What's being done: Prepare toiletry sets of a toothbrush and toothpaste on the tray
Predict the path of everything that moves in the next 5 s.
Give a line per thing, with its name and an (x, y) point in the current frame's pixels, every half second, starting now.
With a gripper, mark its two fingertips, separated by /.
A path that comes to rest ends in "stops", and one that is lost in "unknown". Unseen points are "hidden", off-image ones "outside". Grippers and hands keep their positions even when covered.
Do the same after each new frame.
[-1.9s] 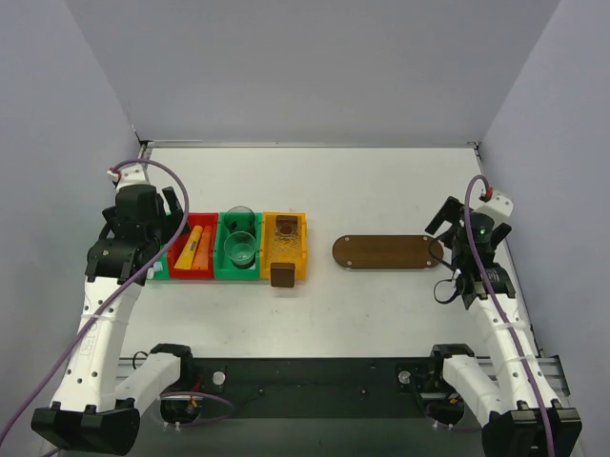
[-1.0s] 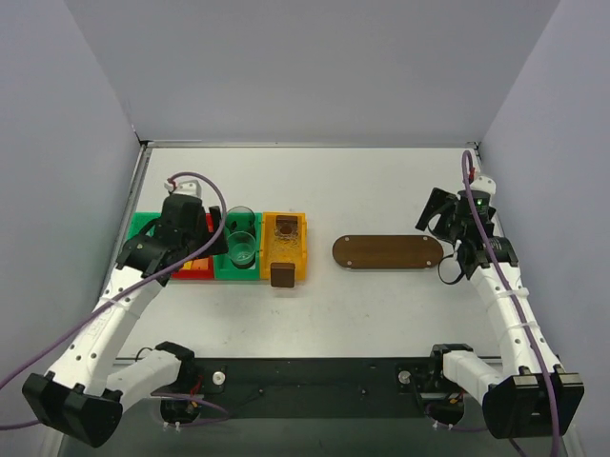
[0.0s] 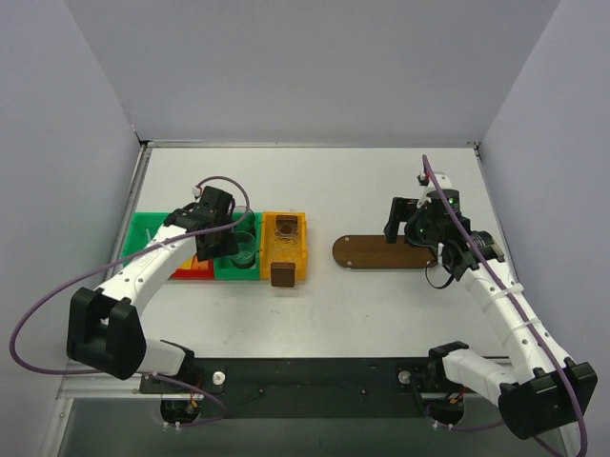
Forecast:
clear glass cup with brown band: (241, 249) (241, 249) (237, 249) (236, 245) (255, 241) (292, 243) (310, 245) (312, 244) (318, 243) (332, 244) (346, 244)
robot's left gripper: (213, 257)/(231, 253) (220, 254)/(226, 252) (221, 250)/(221, 250) (218, 246)/(218, 246) (249, 228)/(249, 228) (288, 234)/(288, 234) (296, 238)/(296, 238) (298, 239)/(298, 239) (301, 236)/(301, 236) (296, 221)/(317, 225) (258, 228)/(282, 229)
robot's right gripper: (386, 230)/(418, 231) (381, 232)/(413, 232) (372, 231)/(404, 229) (362, 224)/(395, 220) (341, 209)/(371, 203) (320, 221)/(344, 215) (319, 233)/(337, 227) (319, 236)/(328, 233) (322, 233)/(326, 231) (342, 238)/(346, 238) (364, 239)/(368, 238)

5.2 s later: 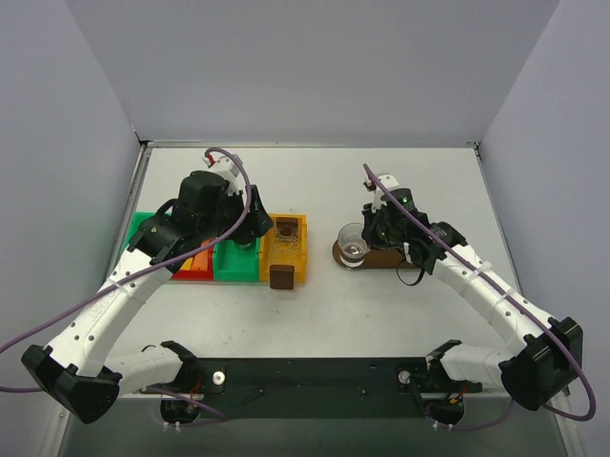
robot's right gripper: (363, 234)/(367, 233) (355, 232)/(359, 231) stops

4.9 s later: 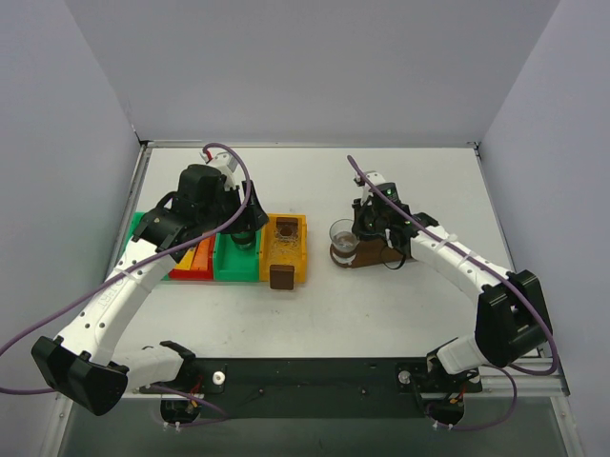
robot's right gripper: (353, 230)/(356, 229) (349, 234)/(352, 233) (347, 231)/(350, 231) (346, 231)/(350, 230) (341, 233)/(352, 229) (344, 222)/(363, 217) (409, 210)/(422, 213) (432, 232)/(442, 235) (432, 237)/(439, 239) stops

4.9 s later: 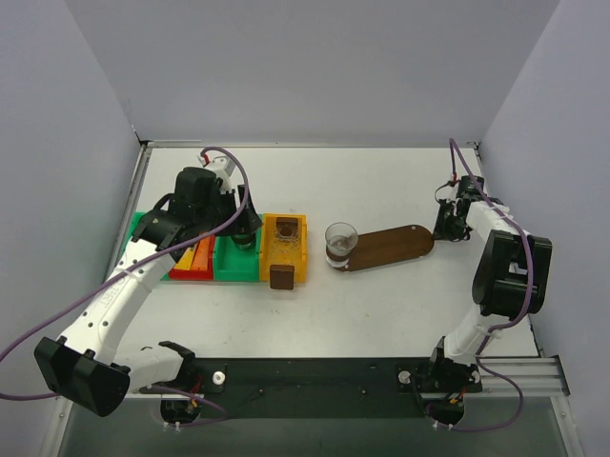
robot's left gripper: (237, 223)/(261, 222) (236, 227)/(259, 226) (233, 227)/(256, 228) (228, 231)/(251, 231) (227, 232)/(250, 230) (257, 257)/(279, 255) (260, 263)/(281, 260) (261, 258)/(280, 258) (265, 257)/(279, 258) (267, 258)/(274, 259) (266, 255)/(273, 256)
robot's right gripper: (433, 237)/(435, 238) (434, 243)/(437, 244) (435, 250)/(438, 251) (435, 255)/(438, 256) (437, 227)/(450, 231) (420, 209)/(435, 213) (410, 209)/(425, 212) (408, 210)/(422, 213) stops

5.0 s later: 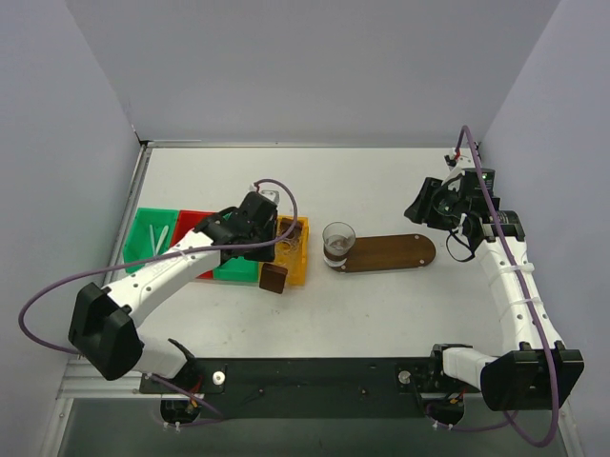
clear toothbrush holder with wooden ends: (282, 254) (271, 265) (265, 271) (267, 274) (274, 282) (279, 287) (281, 286) (283, 285) (291, 277) (317, 245) (380, 215)
robot's left gripper: (266, 255)/(273, 256) (262, 262)/(267, 263) (263, 272)/(263, 272) (262, 273)/(262, 273) (266, 280)/(266, 280) (268, 285)/(268, 285) (269, 284)/(269, 284) (269, 284)/(269, 284) (261, 279)/(275, 277) (238, 228)/(260, 230) (225, 206)/(252, 208)
robot's right gripper: (407, 213)/(421, 216) (384, 205)/(399, 206) (331, 227)/(345, 223) (322, 225)/(337, 220) (308, 256)/(321, 245) (301, 263)/(314, 251) (297, 269)/(309, 257) (298, 269)/(308, 259) (308, 265)/(319, 257) (336, 237)/(350, 233) (408, 217)/(424, 219)

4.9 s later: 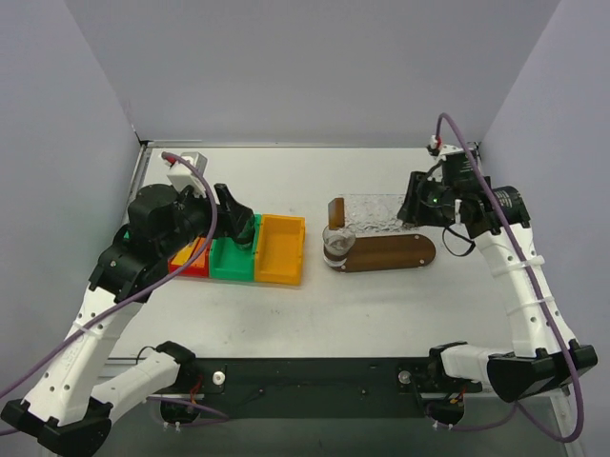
clear toothbrush holder with wooden ends: (376, 213) (408, 225) (405, 238) (396, 244) (389, 246) (385, 248) stops
robot's left gripper: (224, 207)/(251, 210) (228, 208)/(255, 210) (227, 213)/(254, 216) (228, 217)/(255, 218) stops
robot's right gripper: (399, 216)/(415, 217) (433, 228)/(449, 232) (426, 240)/(440, 243) (415, 243)/(430, 244) (410, 246)/(424, 246) (407, 247)/(421, 248) stops

